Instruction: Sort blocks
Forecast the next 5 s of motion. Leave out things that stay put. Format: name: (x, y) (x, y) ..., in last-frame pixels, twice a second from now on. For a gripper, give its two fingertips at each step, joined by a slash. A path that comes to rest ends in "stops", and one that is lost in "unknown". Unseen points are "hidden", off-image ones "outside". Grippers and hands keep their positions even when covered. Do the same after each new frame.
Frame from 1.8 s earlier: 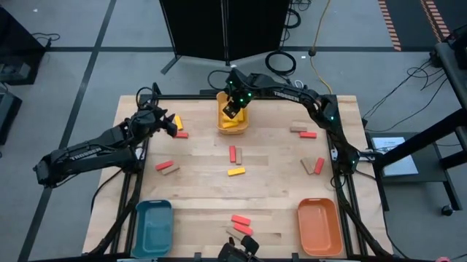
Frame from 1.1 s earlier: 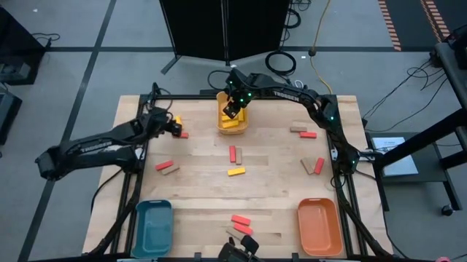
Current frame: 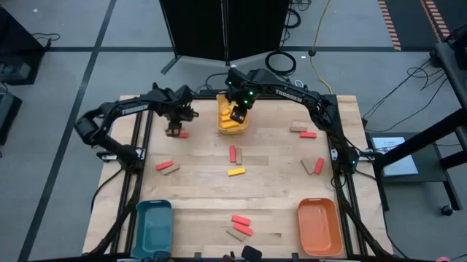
robot's left gripper: (179, 118)/(177, 125) (178, 119)/(173, 124) (180, 120)/(174, 125) (181, 123)/(175, 127) (179, 125)/(178, 126) (178, 122)/(177, 123) (180, 123)/(173, 129) (179, 127)/(174, 131) (180, 125)/(178, 127) (188, 112)/(187, 115) (198, 129)/(198, 133)
robot's right gripper: (236, 116)/(238, 112) (238, 117)/(240, 113) (238, 117)/(240, 113) (238, 117)/(240, 113) (238, 119)/(240, 115) (238, 117)/(240, 113) (238, 117)/(240, 113) (238, 117)/(240, 113) (239, 117)/(241, 113) (244, 115)/(245, 111) (225, 125)/(224, 120)

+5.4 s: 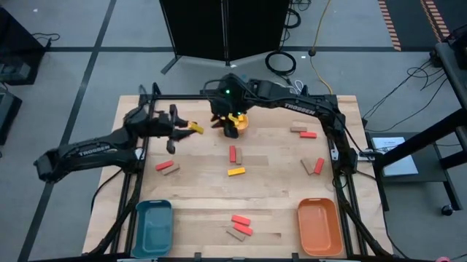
yellow block: (196, 127) (190, 117) (191, 112) (197, 108) (204, 99) (215, 91) (227, 106) (227, 119) stops
robot's left gripper: (195, 125)/(195, 129) (189, 114)/(190, 119) (190, 111)/(192, 115) (198, 108)/(199, 113) (199, 106)/(201, 112) (190, 103)/(194, 114) (179, 110)/(183, 120) (180, 111)/(183, 121) (185, 117)/(188, 128) stops
robot's right gripper: (211, 126)/(210, 121) (198, 114)/(198, 108) (200, 120)/(200, 105) (199, 120)/(199, 103) (200, 112)/(200, 108) (220, 91)/(221, 88) (231, 113)/(232, 111) (231, 118)/(235, 111) (233, 130)/(235, 120) (232, 182)/(229, 170) (233, 178)/(231, 167)

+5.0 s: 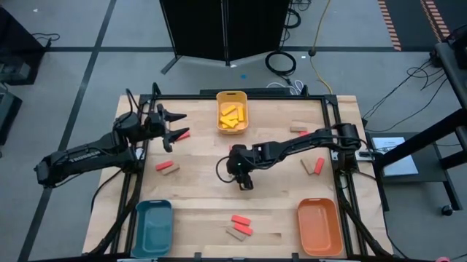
yellow block: hidden hidden hidden (236, 166) (236, 150) (236, 124) (236, 106) (231, 102) (228, 114) stops
robot's right gripper: (233, 178)/(231, 167) (236, 177)/(235, 166) (238, 174)/(238, 172) (239, 172)/(239, 169) (236, 152)/(236, 148) (235, 126)/(236, 123) (234, 108)/(235, 105) (230, 104)/(231, 102) (228, 111)/(231, 107) (228, 110)/(231, 104) (242, 117)/(244, 110)

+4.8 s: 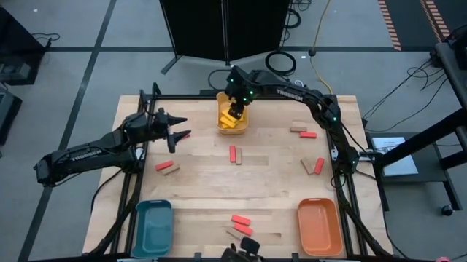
robot's left gripper: (187, 120)/(191, 131) (183, 116)/(187, 127) (189, 132)/(192, 143) (209, 150)/(208, 162) (217, 155)/(215, 167) (210, 144)/(210, 156) (186, 124)/(191, 133) (180, 124)/(183, 133) (180, 130)/(183, 140) (180, 134)/(182, 138) (181, 133)/(182, 135)
robot's right gripper: (233, 110)/(236, 104) (255, 129)/(257, 123) (269, 136)/(272, 128) (290, 151)/(295, 145) (288, 146)/(293, 140) (263, 146)/(265, 139) stops

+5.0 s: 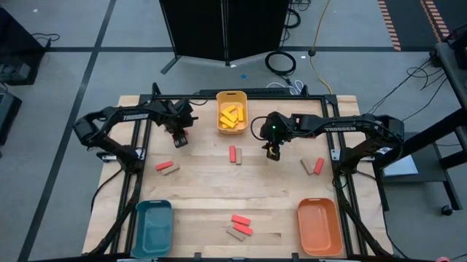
red block: (181, 135) (195, 134) (218, 136) (227, 134) (233, 130) (234, 127) (236, 126) (252, 145) (273, 173) (298, 215) (311, 235)
robot's left gripper: (181, 133)/(182, 135) (198, 134)/(198, 136) (220, 135)/(220, 139) (228, 133)/(228, 137) (234, 130)/(234, 134) (234, 127)/(234, 132) (232, 127)/(232, 136) (215, 131)/(215, 141) (205, 134)/(206, 144) (205, 132)/(205, 142) (196, 134)/(197, 144)
robot's right gripper: (262, 147)/(263, 140) (258, 146)/(259, 139) (237, 141)/(237, 132) (232, 143)/(232, 126) (231, 138)/(232, 121) (231, 130)/(232, 126) (233, 129)/(233, 125) (248, 136)/(248, 133) (267, 173)/(267, 171) (294, 222)/(295, 219) (302, 231)/(304, 228)

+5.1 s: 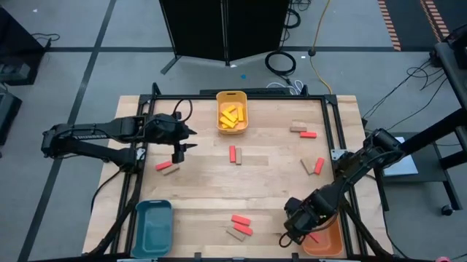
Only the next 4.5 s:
robot's left gripper: (196, 134)/(197, 144) (196, 135)/(197, 145) (193, 138)/(195, 147) (178, 138)/(183, 145) (163, 152)/(168, 159) (153, 159)/(157, 167) (154, 160)/(157, 168) (156, 160)/(159, 168) stops
robot's right gripper: (304, 230)/(305, 227) (307, 230)/(313, 225) (307, 226)/(314, 215) (270, 198)/(273, 184) (251, 193)/(250, 179) (249, 190)/(246, 177) (251, 193)/(248, 180) stops

